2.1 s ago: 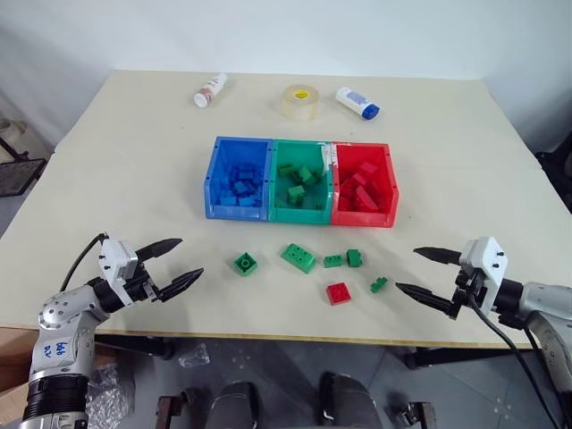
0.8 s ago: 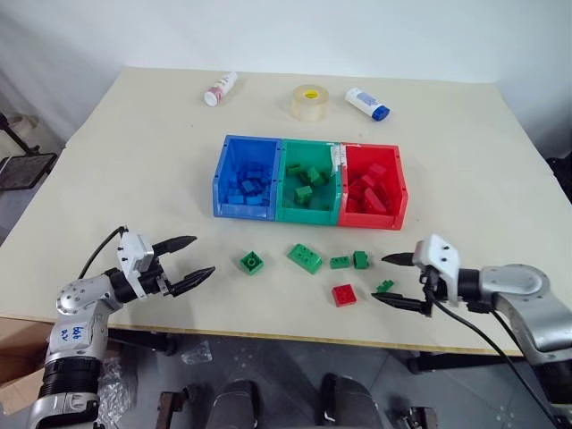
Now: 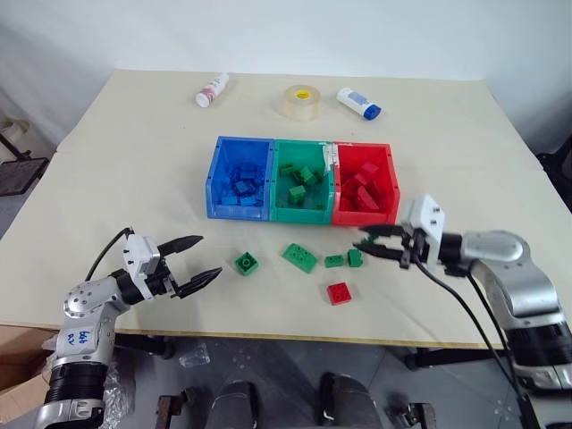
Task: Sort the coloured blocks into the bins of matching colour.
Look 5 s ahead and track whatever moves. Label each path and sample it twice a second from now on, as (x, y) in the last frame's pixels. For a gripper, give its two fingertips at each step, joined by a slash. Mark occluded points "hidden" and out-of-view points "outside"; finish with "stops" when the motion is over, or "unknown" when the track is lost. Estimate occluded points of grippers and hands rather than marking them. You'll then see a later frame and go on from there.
small narrow green block: (367, 240) (299, 170) (282, 190) (279, 190) stops
square red block: (339, 293) (339, 293) (338, 293) (335, 292) (333, 291) (332, 280) (340, 235) (348, 189) (346, 181) stops
left gripper: (204, 237)/(223, 268) (210, 232)/(228, 264) (209, 230)/(227, 262) (208, 230)/(226, 262) (207, 236)/(224, 269) (205, 243)/(221, 279) (206, 244)/(217, 283) (206, 246)/(213, 287) (196, 244)/(205, 285) (194, 244)/(203, 284) (197, 252)/(206, 294)
right gripper: (359, 229)/(352, 245) (309, 147)/(288, 172) (341, 206)/(327, 241) (383, 243)/(373, 279) (353, 267)/(348, 299) (330, 270)/(327, 292) (345, 219)/(334, 244) (361, 168)/(342, 197) (401, 217)/(386, 253) (380, 242)/(372, 279) (343, 242)/(338, 273)

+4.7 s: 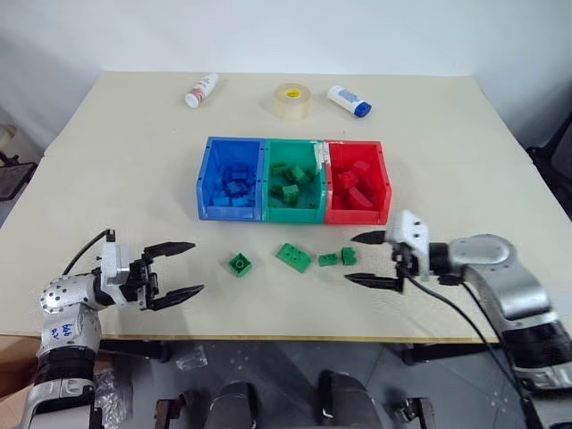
chunky green block: (349, 256) (348, 256) (332, 203) (310, 170) (298, 180) (288, 189) (289, 189) (287, 189) (287, 186) stops
small narrow green block: (328, 259) (327, 259) (326, 259) (325, 258) (325, 258) (326, 258) (327, 258) (319, 230) (292, 204) (280, 199) (282, 199)
left gripper: (196, 245)/(205, 285) (198, 256)/(206, 299) (187, 251)/(197, 293) (180, 250)/(191, 290) (185, 251)/(196, 292) (189, 252)/(200, 293) (196, 256)/(204, 298) (198, 259)/(207, 301) (200, 256)/(210, 298) (202, 253)/(211, 295) (201, 250)/(210, 291)
right gripper: (350, 240)/(344, 276) (339, 243)/(333, 271) (324, 192)/(316, 214) (315, 168)/(306, 189) (360, 216)/(354, 247) (391, 249)/(384, 287) (344, 246)/(338, 276) (319, 224)/(314, 240) (305, 181)/(295, 205) (310, 180)/(296, 215) (331, 209)/(319, 244)

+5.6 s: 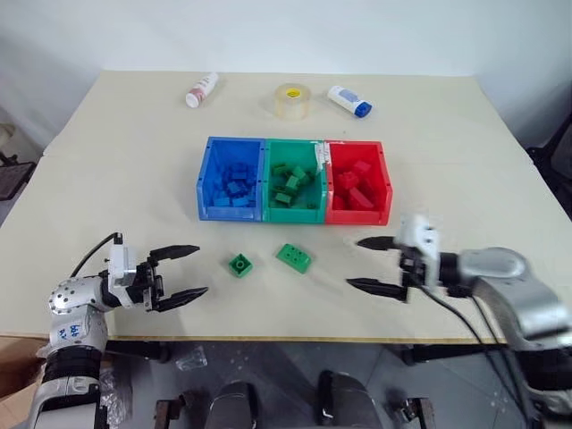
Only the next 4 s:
large rectangular green block: (294, 258) (292, 222) (290, 177) (299, 186) (297, 191) (302, 191) stops
square green block: (240, 265) (239, 265) (238, 265) (240, 265) (237, 266) (242, 265) (243, 263) (265, 237) (299, 172)
left gripper: (200, 248)/(209, 288) (203, 256)/(212, 298) (203, 261)/(213, 304) (203, 258)/(214, 300) (149, 286)/(174, 323) (165, 274)/(193, 307) (235, 246)/(253, 274) (261, 229)/(271, 245) (293, 164)/(305, 182)
right gripper: (356, 243)/(346, 280) (319, 211)/(306, 239) (302, 173)/(286, 190) (319, 189)/(306, 221) (363, 234)/(362, 270) (362, 235)/(364, 272) (360, 237)/(359, 277) (376, 235)/(369, 275) (382, 233)/(372, 272)

